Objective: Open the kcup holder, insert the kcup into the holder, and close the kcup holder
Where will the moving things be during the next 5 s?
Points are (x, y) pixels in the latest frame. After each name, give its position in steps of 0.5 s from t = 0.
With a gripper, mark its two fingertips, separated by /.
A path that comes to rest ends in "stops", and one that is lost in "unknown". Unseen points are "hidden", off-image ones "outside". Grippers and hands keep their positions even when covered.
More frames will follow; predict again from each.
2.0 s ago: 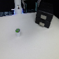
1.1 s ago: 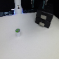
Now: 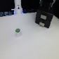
black k-cup drawer with silver handle: (44, 16) (44, 16) (44, 16) (44, 16) (44, 16) (44, 16) (44, 16) (44, 17) (44, 19) (43, 20) (43, 22)
robot gripper: (41, 6)/(49, 9) (41, 10)/(49, 13) (41, 13)/(49, 17) (41, 15)/(48, 19) (41, 16)/(47, 19) (41, 17)/(46, 19) (40, 17)/(46, 19) (39, 20)/(46, 22) (39, 22)/(45, 25) (38, 26)/(45, 29) (37, 28)/(44, 31)

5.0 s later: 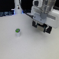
robot gripper: (37, 28)/(44, 31) (36, 27)/(45, 31) (34, 24)/(43, 30) (32, 20)/(38, 28) (28, 19)/(32, 28) (24, 19)/(26, 28) (20, 22)/(21, 30) (17, 25)/(17, 33) (16, 28)/(16, 36) (16, 29)/(16, 37) (17, 29)/(16, 37)

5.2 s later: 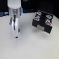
white k-cup with green lid: (18, 33) (18, 33) (18, 33) (18, 33) (18, 33) (18, 32) (19, 29) (22, 21) (28, 14) (33, 12) (36, 11)
robot gripper: (17, 29)/(17, 38) (19, 29)/(19, 37) (18, 29)/(19, 38) (18, 30)/(19, 37) (18, 30)/(18, 36) (18, 31)/(18, 34) (19, 28)/(19, 31) (22, 19)/(23, 23) (27, 12)/(30, 15) (31, 10)/(35, 12) (34, 9)/(38, 11)

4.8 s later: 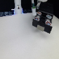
white k-cup with green lid: (34, 11) (37, 11) (41, 11) (43, 12) (43, 13) (43, 14) (43, 16) (43, 17) (43, 18) stops
robot gripper: (33, 9)/(37, 11) (35, 9)/(40, 11) (39, 9)/(43, 11) (41, 10)/(45, 12) (41, 11)/(46, 13) (41, 12)/(46, 14) (41, 14)/(46, 15) (41, 16)/(46, 17) (40, 16)/(47, 18) (40, 15)/(48, 17) (39, 15)/(49, 16)

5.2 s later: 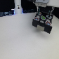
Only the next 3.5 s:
black k-cup drawer with silver handle: (43, 22) (43, 22) (43, 22) (43, 22) (43, 22) (43, 20) (44, 18) (44, 16)
robot gripper: (39, 14)/(49, 16) (36, 18)/(46, 21) (35, 25)/(45, 30) (36, 29)/(47, 32) (36, 31)/(45, 32) (37, 30)/(46, 29) (40, 27)/(47, 26) (43, 24)/(49, 22)

